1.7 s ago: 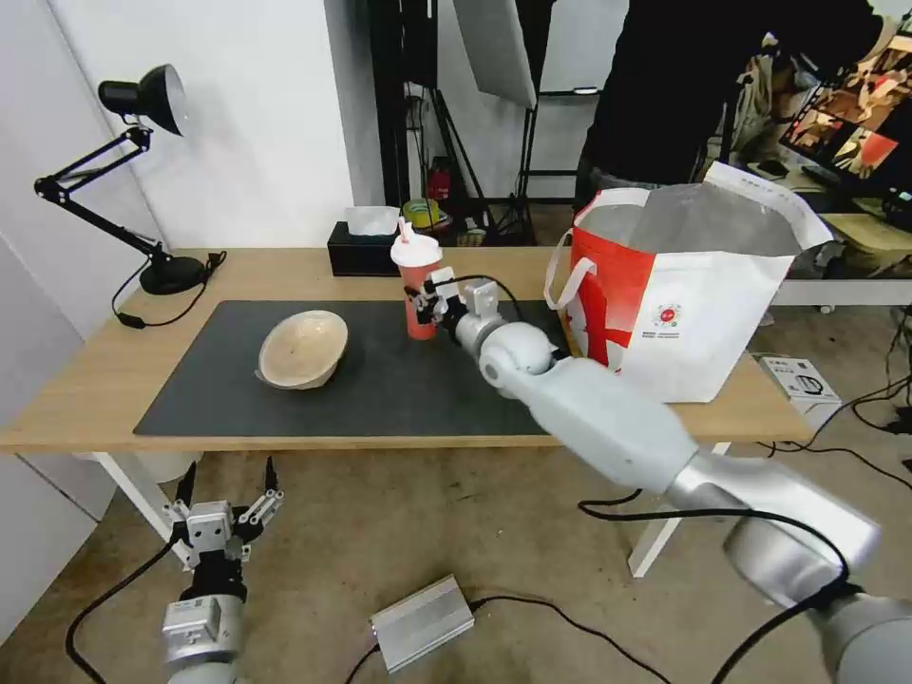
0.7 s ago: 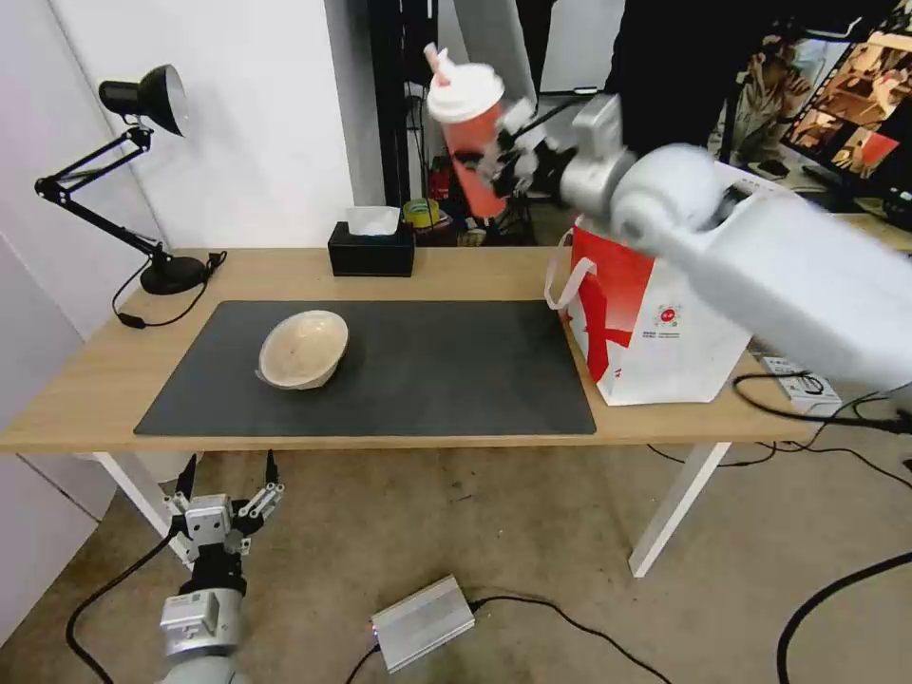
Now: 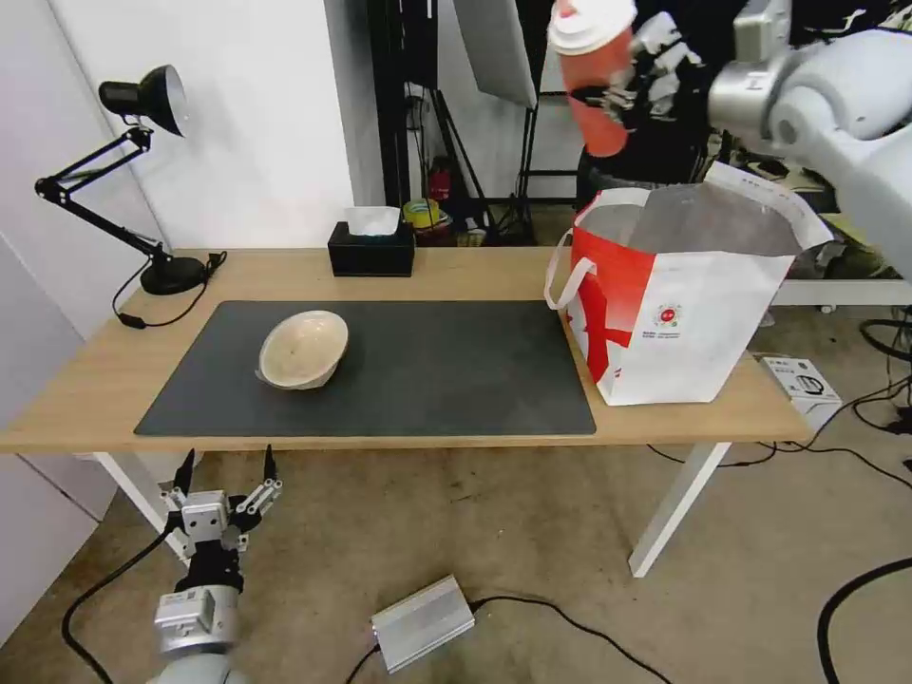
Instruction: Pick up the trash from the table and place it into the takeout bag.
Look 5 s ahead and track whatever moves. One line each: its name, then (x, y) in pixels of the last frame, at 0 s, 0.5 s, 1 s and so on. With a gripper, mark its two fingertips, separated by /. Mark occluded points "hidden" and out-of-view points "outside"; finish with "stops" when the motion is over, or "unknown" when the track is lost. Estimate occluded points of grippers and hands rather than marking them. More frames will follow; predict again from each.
red cup with white lid: (594, 68) (641, 109) (674, 147) (689, 178) (694, 201) (692, 218) hidden hidden hidden hidden hidden
robot's right gripper: (579, 87)/(575, 93) (640, 132)/(636, 137) (665, 169)/(661, 174) (679, 191)/(676, 196) (696, 208)/(693, 212) (707, 205)/(694, 228) (720, 187)/(690, 239) (714, 151)/(677, 207) (692, 36)/(622, 84) (802, 48)/(700, 90) (785, 167)/(690, 190)

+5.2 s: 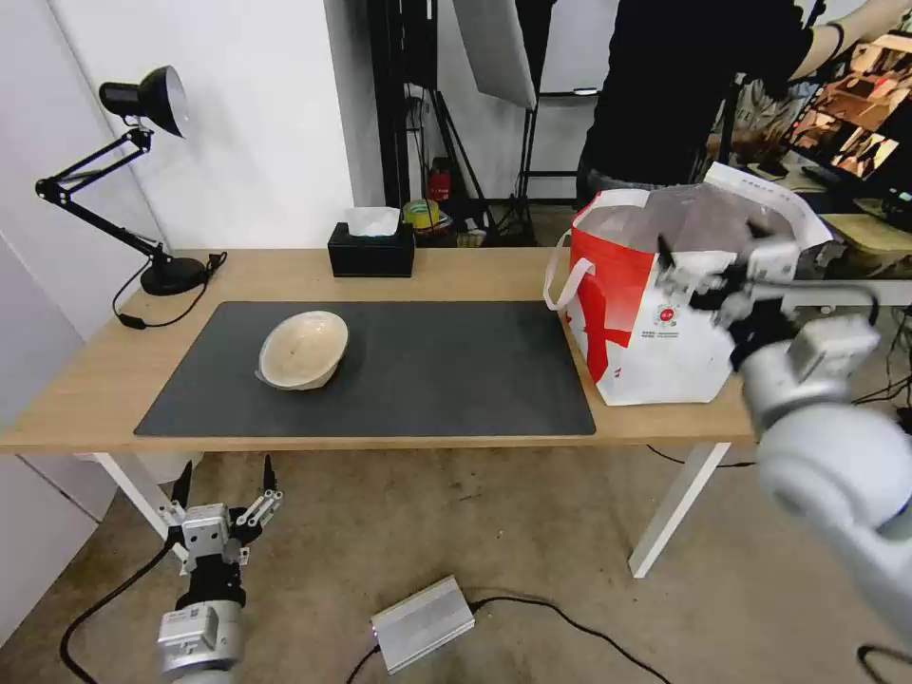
robot's left gripper: (188, 468)/(269, 459) (189, 469)/(271, 460) (192, 470)/(273, 462) (193, 472)/(274, 464) (192, 471)/(274, 463) (191, 467)/(272, 460) (183, 458)/(268, 451) (199, 417)/(286, 429) (245, 380)/(315, 413) (260, 383)/(319, 420) (258, 375)/(314, 412)
robot's right gripper: (744, 236)/(656, 250) (723, 337)/(638, 343) (707, 402)/(627, 404) (699, 420)/(621, 424) (682, 449)/(609, 455) (681, 455)/(609, 461) (684, 452)/(611, 457) (682, 445)/(609, 450) (670, 439)/(598, 447) (661, 442)/(591, 450) (663, 445)/(593, 452)

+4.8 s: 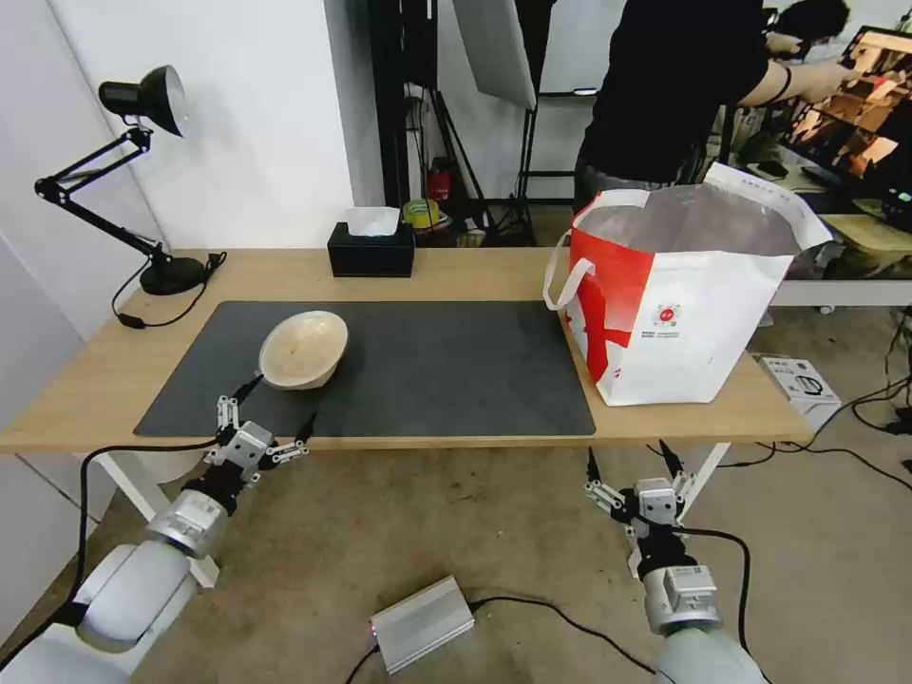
robot's left gripper: (258, 378)/(315, 415) (268, 377)/(321, 417) (281, 370)/(328, 410) (271, 356)/(318, 397) (259, 353)/(306, 393) (262, 352)/(308, 392) (269, 352)/(315, 392) (269, 349)/(314, 388) (272, 348)/(316, 387) (273, 348)/(316, 385) (287, 348)/(307, 366)

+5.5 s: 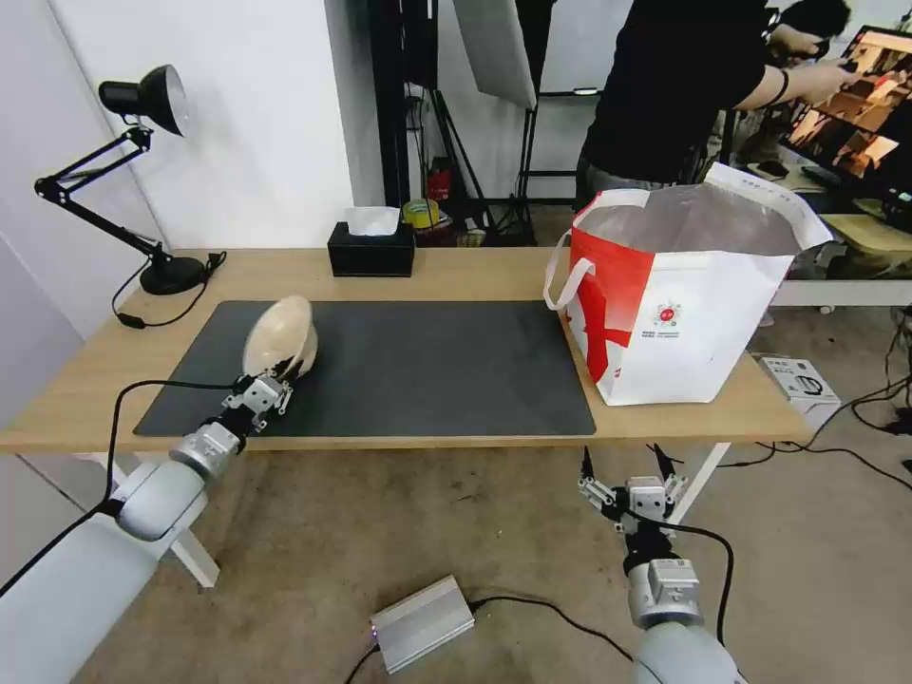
beige paper bowl: (281, 339) (281, 329) (298, 293) (312, 245) (335, 220) (406, 204) (484, 188) (545, 163) (598, 152) (629, 154) (647, 170)
robot's left gripper: (295, 356)/(301, 361) (299, 355)/(300, 356) (318, 324)/(318, 325) (323, 274)/(323, 274) (355, 256)/(355, 256) (417, 241)/(417, 241) (512, 219)/(512, 219) (559, 199)/(560, 199) (608, 194)/(608, 194) (626, 197)/(626, 197) (664, 208)/(664, 209)
robot's right gripper: (657, 448)/(587, 450) (657, 445)/(587, 447) (656, 442)/(586, 444) (658, 447)/(588, 448) (663, 455)/(593, 459) (663, 454)/(593, 458) (670, 456)/(599, 458) (676, 462)/(605, 464) stops

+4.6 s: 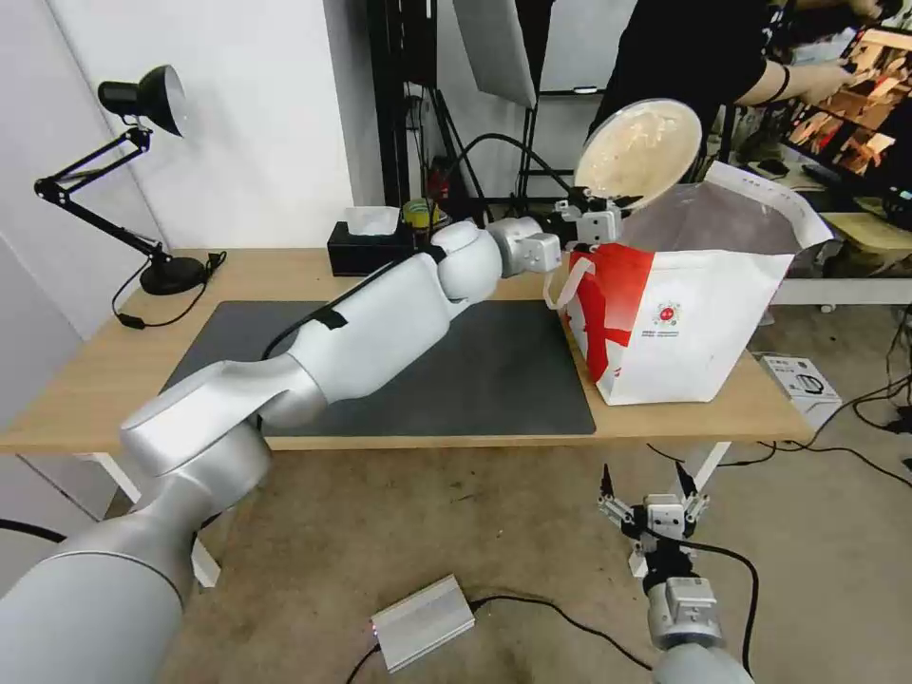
beige paper bowl: (637, 157) (649, 173) (659, 186) (663, 191) hidden hidden hidden hidden hidden hidden hidden
robot's left gripper: (631, 198)/(631, 198) (662, 214)/(662, 214) (653, 226)/(653, 226) (672, 226)/(671, 239) (678, 206)/(674, 258) (684, 181)/(683, 252) (641, 63)/(657, 144) outside/(546, 50) outside/(390, 28) (184, 134)/(263, 193) (194, 281)/(273, 310)
robot's right gripper: (680, 466)/(608, 468) (679, 467)/(608, 469) (676, 468)/(605, 470) (677, 467)/(606, 468) (677, 466)/(606, 467) (679, 464)/(607, 465) (678, 458)/(606, 459) (679, 456)/(607, 458) (681, 455)/(609, 457) (674, 447)/(602, 450) (690, 448)/(616, 448)

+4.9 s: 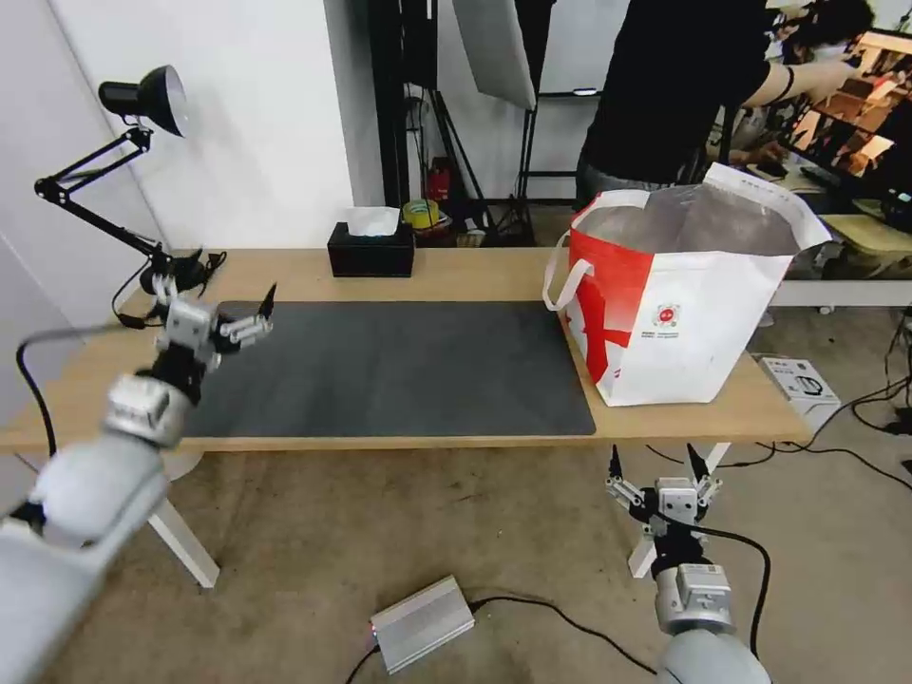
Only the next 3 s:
robot's left gripper: (196, 253)/(275, 288) (194, 378)/(276, 389) (180, 435)/(265, 434) (183, 471)/(268, 465) (189, 472)/(273, 467) (192, 461)/(277, 458) (191, 457)/(276, 454)

